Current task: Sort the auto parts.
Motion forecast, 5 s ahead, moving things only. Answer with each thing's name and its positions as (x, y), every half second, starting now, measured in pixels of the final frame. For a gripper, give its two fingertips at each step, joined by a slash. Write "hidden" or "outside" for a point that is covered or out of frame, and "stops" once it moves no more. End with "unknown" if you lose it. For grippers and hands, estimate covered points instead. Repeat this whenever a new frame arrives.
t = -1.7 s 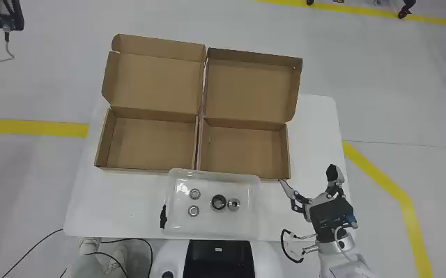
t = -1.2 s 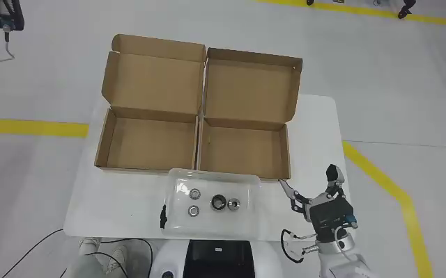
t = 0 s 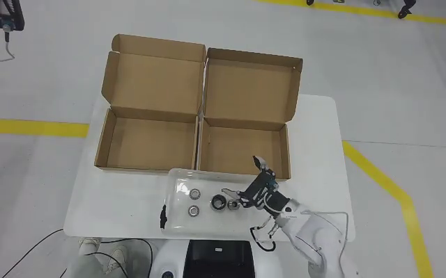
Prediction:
large dark metal sleeve: (219, 202) (219, 202) (219, 202) (219, 202) (219, 202) (219, 202) (219, 202) (219, 202) (211, 185) (203, 168) (196, 152)
robot's right gripper: (221, 194)/(254, 156) (204, 226)/(215, 175) (206, 231)/(211, 180) (206, 231)/(211, 180) (210, 226)/(214, 181) (214, 222)/(219, 184) (213, 223)/(217, 187) (213, 212)/(215, 197) (206, 208)/(208, 192) (192, 198)/(192, 179) (193, 169)/(193, 145)

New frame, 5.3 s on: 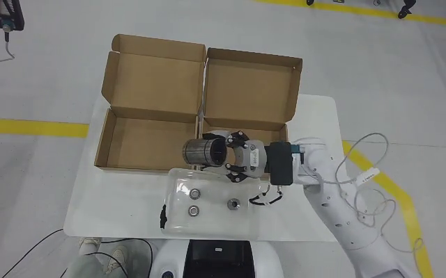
large dark metal sleeve: (205, 152) (223, 140) (223, 131) (222, 139) (222, 144) stops
robot's right gripper: (202, 170)/(203, 144) (220, 156)/(224, 133) (215, 140)/(222, 124) (213, 148)/(220, 137) (214, 148)/(221, 138) (215, 148)/(221, 139) (210, 157)/(227, 128) (206, 173)/(221, 131) (214, 206)/(219, 159) (220, 225)/(225, 179) (226, 223)/(233, 184)

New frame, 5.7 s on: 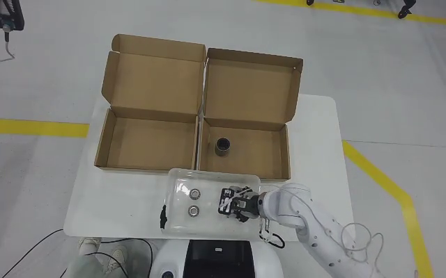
small silver metal cylinder: (233, 204) (223, 198) (213, 191) (201, 178) (185, 145) (183, 140) (204, 142) (225, 145) (227, 132) (236, 133) (239, 144)
robot's right gripper: (227, 221)/(233, 189) (229, 209)/(231, 202) (218, 204)/(219, 198) (199, 188)/(199, 181) (178, 150)/(178, 141) (183, 147)/(184, 138) (210, 153)/(212, 144) (224, 156)/(226, 147) (220, 134)/(224, 127) (230, 136)/(234, 131) (237, 149)/(240, 145)

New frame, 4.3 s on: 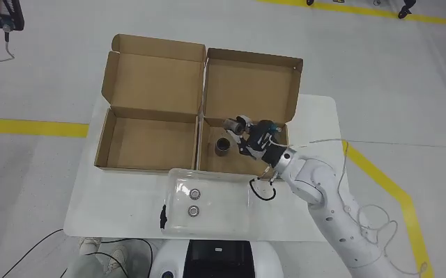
small silver metal cylinder: (233, 126) (239, 143) (240, 145) (240, 148) (240, 150) (238, 151) hidden (238, 151) stops
robot's right gripper: (227, 130)/(231, 125) (233, 145)/(237, 141) (238, 152)/(242, 149) (235, 151)/(239, 148) (234, 151)/(237, 148) (228, 154)/(240, 144) (217, 156)/(229, 142) (192, 181)/(195, 157) (186, 201)/(186, 179) (181, 207)/(182, 187) (181, 207)/(182, 187)

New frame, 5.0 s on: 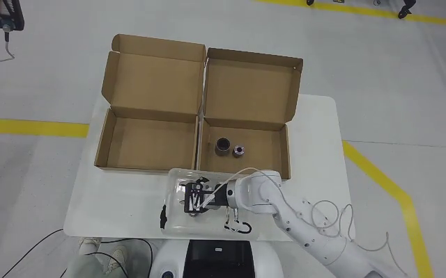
small tapered roller bearing: hidden hidden hidden hidden hidden hidden (179, 182) (167, 153) (197, 147) (209, 143) (190, 138)
robot's right gripper: (181, 207)/(182, 187) (185, 206)/(187, 186) (187, 207)/(191, 185) (189, 207)/(193, 187) (190, 196)/(192, 191) (184, 197)/(185, 191) (175, 190)/(177, 183) (164, 162)/(165, 153) (190, 153)/(193, 144) (215, 155)/(218, 147) (183, 143)/(186, 135)

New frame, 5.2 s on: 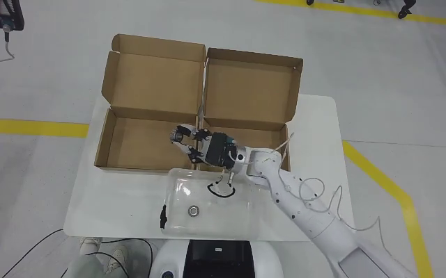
robot's right gripper: (172, 142)/(175, 135) (164, 140)/(166, 134) (166, 142)/(168, 137) (173, 139)/(176, 135) (169, 144)/(179, 129) (149, 145)/(158, 125) (152, 163)/(159, 135) (176, 198)/(181, 164) (195, 212)/(198, 182) (193, 221)/(192, 195) (188, 224)/(187, 198)

